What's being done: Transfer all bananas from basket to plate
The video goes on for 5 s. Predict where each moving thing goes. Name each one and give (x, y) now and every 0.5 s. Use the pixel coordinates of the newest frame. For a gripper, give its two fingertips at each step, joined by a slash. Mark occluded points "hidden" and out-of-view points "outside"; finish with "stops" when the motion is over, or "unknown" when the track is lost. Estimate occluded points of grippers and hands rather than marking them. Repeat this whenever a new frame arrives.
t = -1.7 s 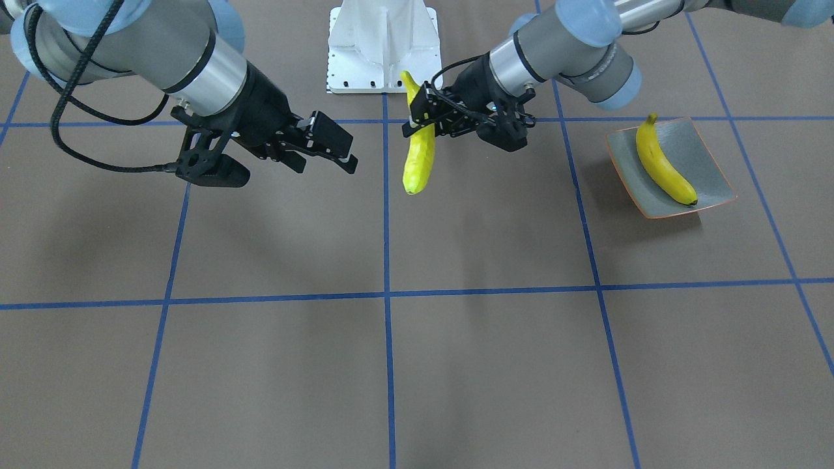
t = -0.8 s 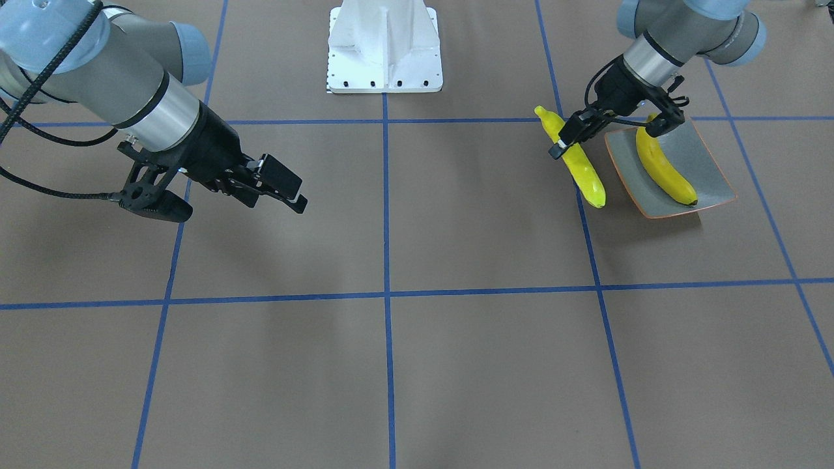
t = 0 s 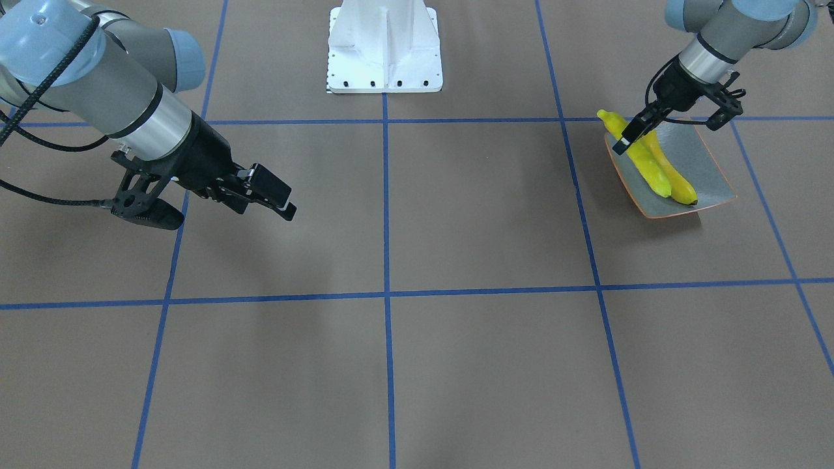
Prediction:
greenish-yellow banana: (640, 154) (649, 159) (653, 164) stops
robot's left gripper: (622, 149)/(615, 153) (636, 157)/(627, 161) (649, 159)/(636, 165) (692, 156)/(671, 165) (751, 176)/(722, 184) (786, 201)/(742, 207) (776, 207)/(731, 212) (762, 210)/(717, 213) (758, 212)/(712, 215) (751, 214)/(705, 215) (749, 214)/(702, 215)
robot's right gripper: (292, 216)/(248, 210) (291, 217)/(247, 211) (291, 218)/(246, 213) (280, 224)/(236, 218) (181, 253)/(136, 247) (38, 256)/outside outside outside outside outside outside

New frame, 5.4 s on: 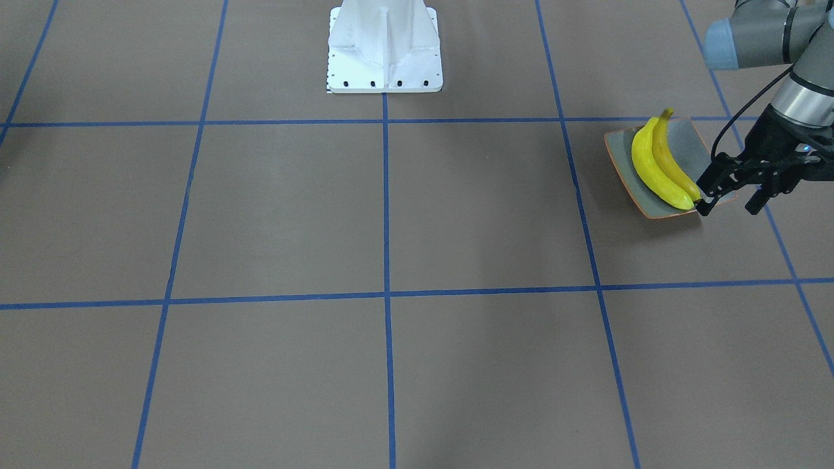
robot's left gripper: (748, 214)/(701, 214) (736, 214)/(691, 214) (732, 214)/(687, 213) stops

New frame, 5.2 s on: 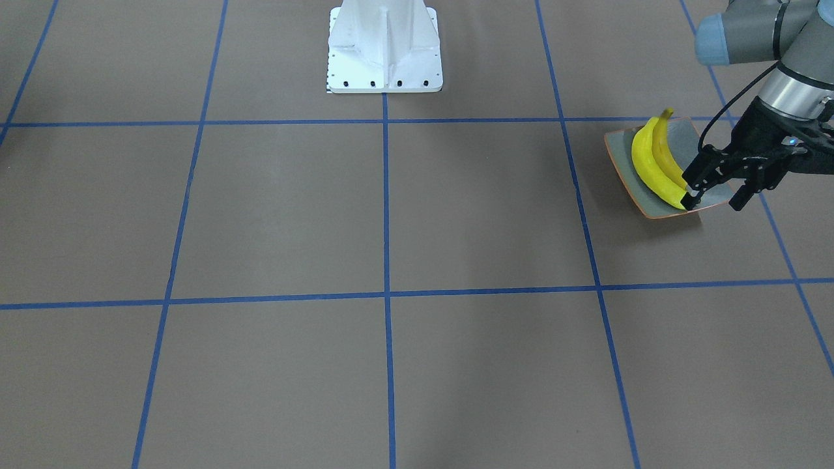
yellow banana with dark tip: hidden hidden hidden hidden hidden hidden (17, 300) (101, 280) (230, 245) (299, 217) (362, 191)
robot's left gripper: (732, 210)/(686, 209) (731, 210)/(686, 209) (732, 211)/(686, 210) (732, 211)/(687, 211) (733, 215)/(688, 215) (733, 217)/(689, 218) (731, 221)/(686, 221) (704, 229)/(660, 227) (659, 240)/(619, 241) (593, 235)/(557, 233) (546, 227)/(511, 219)
robot's right gripper: outside outside outside outside outside outside outside (131, 237)/(108, 244) (255, 202)/(234, 207) (336, 171)/(315, 176) (366, 155)/(345, 160)

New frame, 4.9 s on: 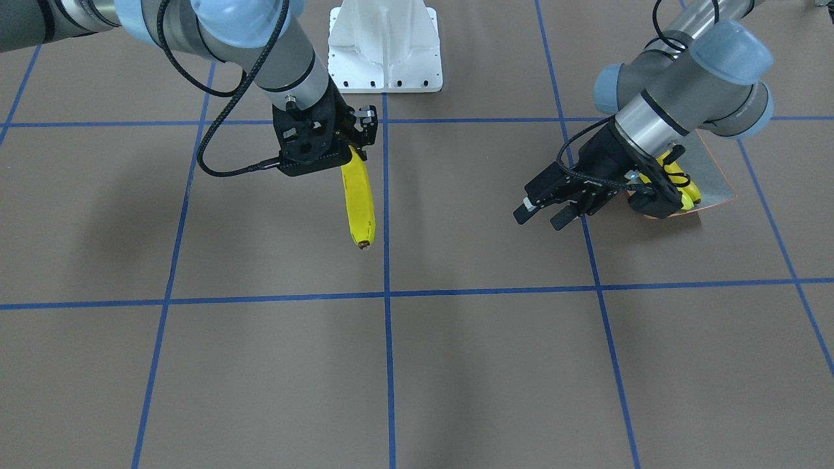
yellow banana with dark tip: (358, 193) (387, 174) (404, 166) (413, 165) (422, 164) (424, 164) (425, 165) (426, 166) (427, 167) (477, 171) (541, 168)
robot's left gripper: (553, 228)/(519, 222) (495, 212)/(457, 199) (465, 199)/(427, 183) (445, 186)/(406, 169) (438, 183)/(399, 166) (433, 182)/(398, 167) (420, 181)/(402, 174) (421, 180)/(402, 173) (425, 186)/(407, 180) (463, 192)/(446, 187) (574, 187)/(561, 184)
robot's right gripper: (363, 157)/(342, 162) (391, 139)/(371, 145) (411, 130)/(392, 137) (420, 132)/(401, 139) (421, 131)/(402, 139) (422, 130)/(403, 138) (422, 130)/(403, 138) (431, 126)/(396, 139) (433, 121)/(383, 139) (379, 146)/(326, 161) (331, 175)/(278, 185)

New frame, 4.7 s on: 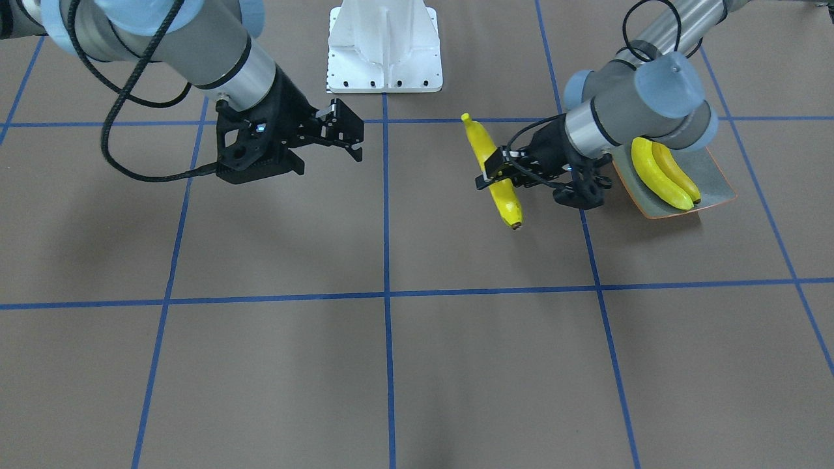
yellow banana with dark tip: (495, 172) (561, 167) (628, 162) (672, 156) (689, 151) (703, 147) (698, 151) (693, 155) stops
robot's left gripper: (492, 191)/(476, 187) (604, 184)/(591, 181) (642, 177)/(630, 174) (671, 168)/(659, 165) (696, 163)/(683, 159) (699, 163)/(686, 159) (715, 164)/(689, 155) (722, 176)/(695, 167) (736, 220)/(704, 216) (727, 253)/(689, 251) (674, 269)/(632, 267)
robot's right gripper: (359, 157)/(307, 170) (326, 181)/(274, 190) (319, 192)/(268, 200) (321, 196)/(270, 203) (323, 197)/(272, 205) (322, 201)/(270, 209) (318, 204)/(266, 211) (257, 231)/(203, 237) (105, 260)/(42, 267) outside outside

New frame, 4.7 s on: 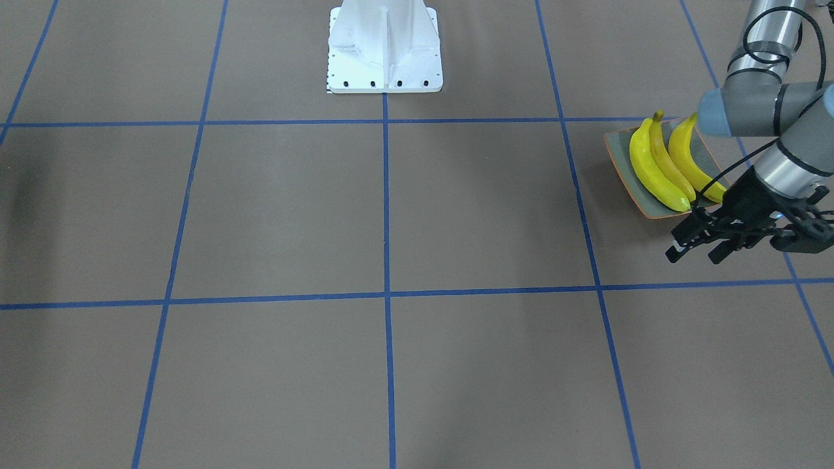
robot's left gripper: (712, 261)/(672, 259) (660, 269)/(618, 267) (641, 269)/(600, 266) (637, 269)/(596, 266) (629, 267)/(588, 264) stops

